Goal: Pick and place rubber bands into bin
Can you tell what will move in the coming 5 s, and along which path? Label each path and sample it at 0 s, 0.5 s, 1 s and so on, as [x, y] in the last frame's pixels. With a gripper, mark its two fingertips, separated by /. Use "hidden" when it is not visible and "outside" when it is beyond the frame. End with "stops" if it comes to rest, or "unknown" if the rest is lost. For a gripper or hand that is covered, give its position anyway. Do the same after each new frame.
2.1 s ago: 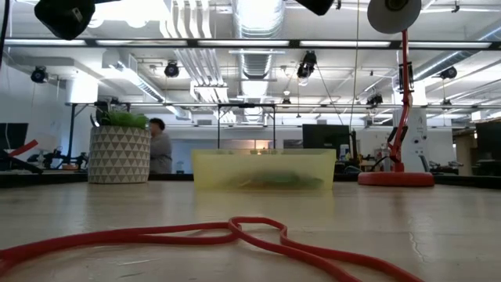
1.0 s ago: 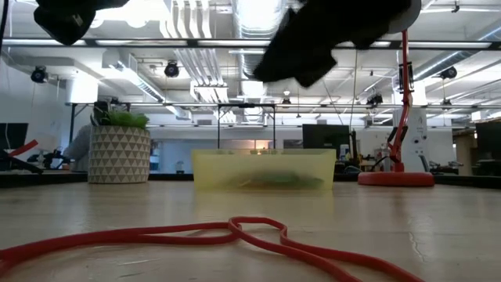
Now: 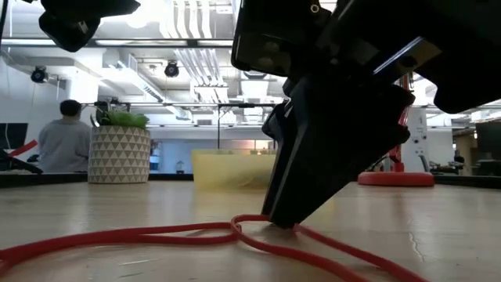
red rubber band: [308, 249] [303, 253] [295, 254] [304, 244] [296, 181] [228, 88] [237, 54] [235, 88] [250, 117] [265, 145] [270, 173]
robot's right gripper: [283, 236]/[275, 231] [270, 238]/[264, 235] [254, 272]/[253, 271] [255, 219]/[255, 219] [229, 128]/[229, 128] [212, 16]/[212, 16] outside [237, 43]/[237, 43] [261, 82]/[261, 82] [272, 95]/[272, 95] [272, 100]/[278, 101]

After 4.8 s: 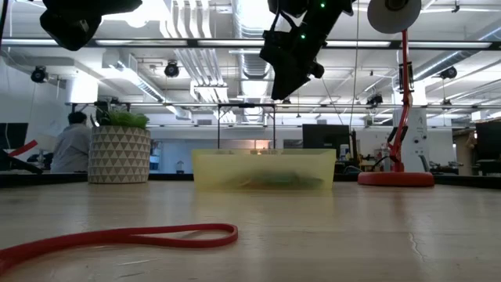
red rubber band: [271, 166] [270, 179] stops
robot's left gripper: [142, 3]/outside [142, 4]/outside [122, 13]/outside [107, 66]/[79, 48] [156, 121]/[142, 106] [163, 177]/[155, 175] [139, 200]/[128, 201] [140, 230]/[115, 239] [125, 258]/[114, 267] [120, 275]/[109, 280] outside
robot's right gripper: [274, 100]/[278, 100] [261, 90]/[267, 95] [263, 44]/[264, 57] [304, 8]/[305, 30] outside/[368, 17] outside/[440, 18] outside/[445, 16] [461, 7]/[447, 21] [462, 15]/[449, 28] stops

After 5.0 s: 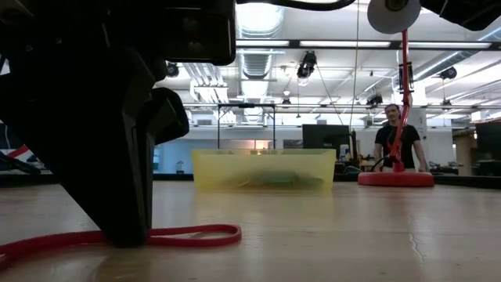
red rubber band: [113, 240] [156, 169] [199, 98] [236, 50] [252, 93] [260, 129] [259, 150] [261, 170] [262, 178] stops
robot's left gripper: outside [163, 215]/[163, 215] [238, 57]/[238, 57] outside [260, 54]/[260, 54] [253, 92]/[253, 92] [247, 107]/[247, 107] [249, 104]/[251, 104] [235, 33]/[238, 28] [216, 24]/[219, 15] outside
robot's right gripper: [459, 13]/[448, 25] [459, 9]/[449, 22] [459, 5]/[448, 19] [419, 10]/[412, 20] [382, 15]/[379, 22] [348, 32]/[349, 39] [305, 25]/[308, 31] [293, 22]/[295, 27] outside outside outside/[373, 1]

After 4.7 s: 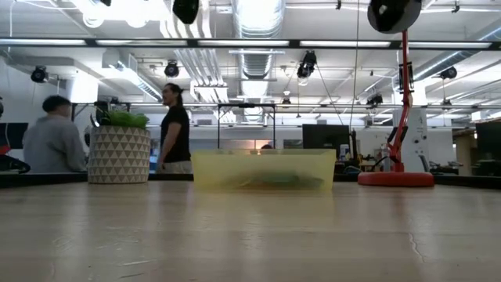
robot's left gripper: outside outside [138, 6]/outside [119, 3]/outside [103, 8]/outside [97, 6]/outside [121, 71]/[111, 64] [122, 100]/[113, 95] [121, 114]/[112, 109] [118, 65]/[106, 58] [117, 69]/[105, 63]
robot's right gripper: outside [385, 4]/[382, 9] [389, 20]/[386, 25] [403, 23]/[399, 28] [398, 50]/[395, 54] [396, 58]/[394, 62] [391, 69]/[390, 72] stops

